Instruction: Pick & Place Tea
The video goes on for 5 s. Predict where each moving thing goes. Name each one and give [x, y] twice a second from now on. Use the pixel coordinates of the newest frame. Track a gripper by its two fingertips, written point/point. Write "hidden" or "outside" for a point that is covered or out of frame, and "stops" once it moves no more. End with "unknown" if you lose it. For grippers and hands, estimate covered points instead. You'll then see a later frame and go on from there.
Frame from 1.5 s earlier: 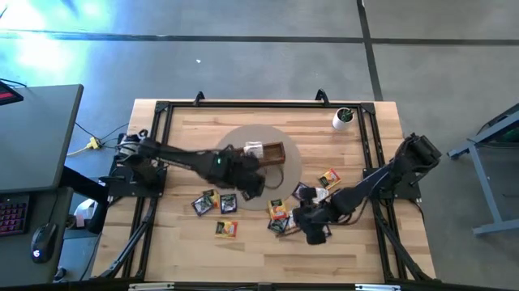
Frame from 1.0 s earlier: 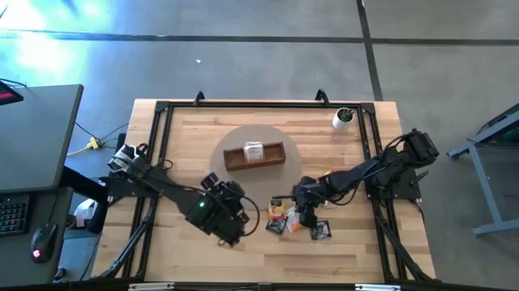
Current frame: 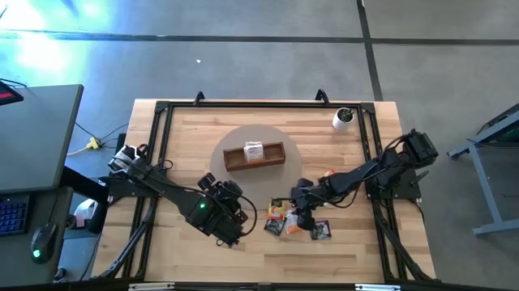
white and orange tea packet: [294, 222] [291, 223] [289, 224] [287, 225] [272, 192] [258, 159] [255, 152] stops
robot's right gripper: [292, 214]/[292, 208] [290, 215]/[291, 208] [291, 214]/[291, 210] [291, 212]/[291, 212] [274, 171]/[274, 171] [262, 151]/[262, 151] [262, 150]/[262, 150] [260, 155]/[260, 153] [258, 160]/[258, 154] [290, 198]/[289, 193] [316, 195]/[319, 187]

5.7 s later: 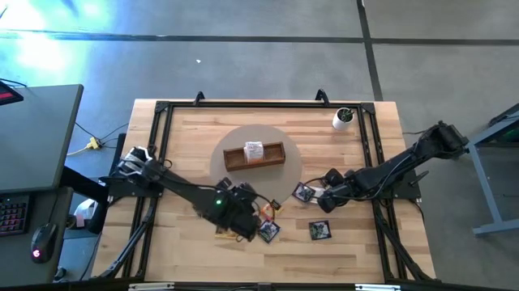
white and orange tea packet: [317, 195] [317, 195] [313, 197] [308, 200] [303, 203] [286, 178] [264, 156] [253, 154] stops
robot's left gripper: [246, 194]/[252, 201] [257, 195]/[261, 204] [255, 194]/[259, 203] [254, 193]/[258, 202] [252, 193]/[257, 201] [231, 195]/[237, 202] [222, 188]/[229, 194] [222, 188]/[229, 194] [223, 190]/[230, 196] stops
robot's right gripper: [326, 194]/[330, 190] [325, 192]/[330, 189] [326, 192]/[331, 189] [326, 190]/[326, 190] [312, 196]/[312, 196] [295, 167]/[295, 167] [270, 147]/[270, 147] [256, 147]/[256, 147] [251, 160]/[250, 159] [255, 155]/[252, 149] [256, 156]/[254, 150]

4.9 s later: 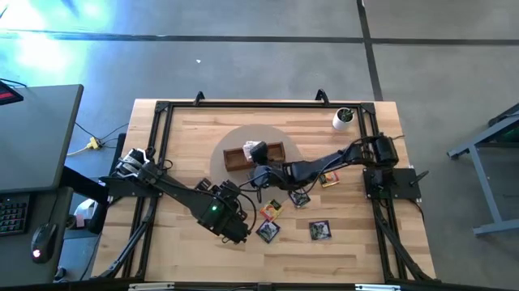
robot's left gripper: [224, 191]/[231, 198] [218, 204]/[224, 212] [196, 199]/[203, 206] [201, 197]/[206, 203] [200, 192]/[205, 197] [201, 193]/[207, 198] [204, 188]/[209, 194] [205, 193]/[209, 199] [209, 195]/[210, 195] [227, 180]/[227, 180] [229, 145]/[229, 145]
robot's right gripper: [254, 157]/[252, 151] [277, 172]/[277, 163] [295, 203]/[292, 195] [298, 218]/[295, 211] [283, 209]/[280, 202] [283, 202]/[281, 196] stops

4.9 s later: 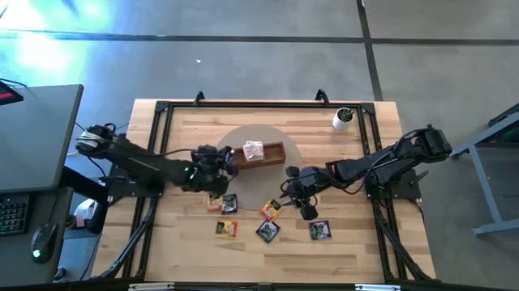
robot's left gripper: [228, 148]/[228, 148] [236, 145]/[236, 145] [238, 145]/[238, 145] [240, 147]/[240, 147] [241, 149]/[241, 149] [242, 151]/[242, 151] [239, 148]/[244, 149] [243, 139]/[249, 142] [245, 145]/[251, 148] [237, 159]/[243, 163] [235, 156]/[241, 160]

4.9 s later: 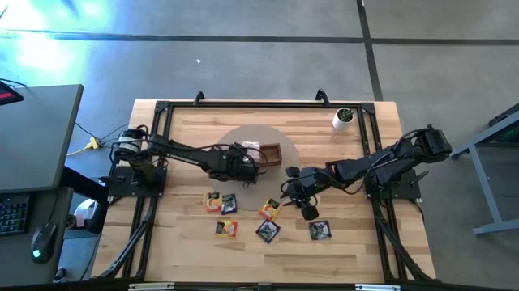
robot's left gripper: [235, 156]/[240, 160] [237, 159]/[238, 160] [234, 157]/[234, 157] [235, 156]/[235, 156] [227, 157]/[227, 157] [231, 149]/[232, 149] [234, 152]/[241, 150] [231, 138]/[238, 138] [233, 153]/[239, 157] [210, 150]/[216, 154] [222, 174]/[227, 178]
robot's right gripper: [283, 205]/[281, 198] [282, 202]/[280, 196] [281, 198]/[280, 191] [281, 198]/[280, 191] [281, 198]/[280, 192] [281, 198]/[280, 192] [282, 200]/[280, 193] [282, 197]/[280, 190] [282, 194]/[282, 187] [296, 203]/[296, 196] [312, 212]/[313, 206]

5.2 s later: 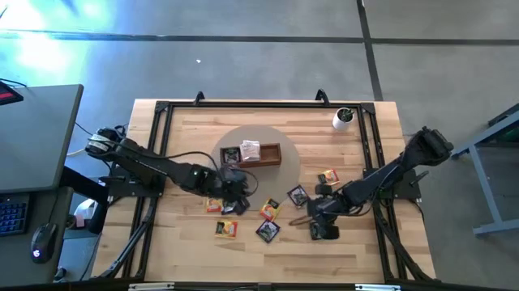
dark tea packet: [319, 230] [319, 230] [318, 230] [312, 226] [288, 205] [264, 183] [246, 168] [231, 156] [227, 151] stops
robot's left gripper: [249, 187]/[252, 192] [261, 193]/[263, 198] [260, 193]/[263, 198] [259, 193]/[262, 198] [260, 192]/[263, 197] [241, 175]/[245, 181] [232, 170]/[236, 176] [233, 181]/[236, 188] [229, 185]/[233, 191] stops
robot's right gripper: [315, 220]/[314, 213] [309, 227]/[307, 221] [312, 227]/[309, 221] [311, 225]/[310, 224] [299, 213]/[299, 213] [276, 178]/[276, 177] [231, 153]/[231, 153] [233, 144]/[233, 144] [228, 143]/[230, 142] [227, 150]/[231, 146] [247, 145]/[249, 141]

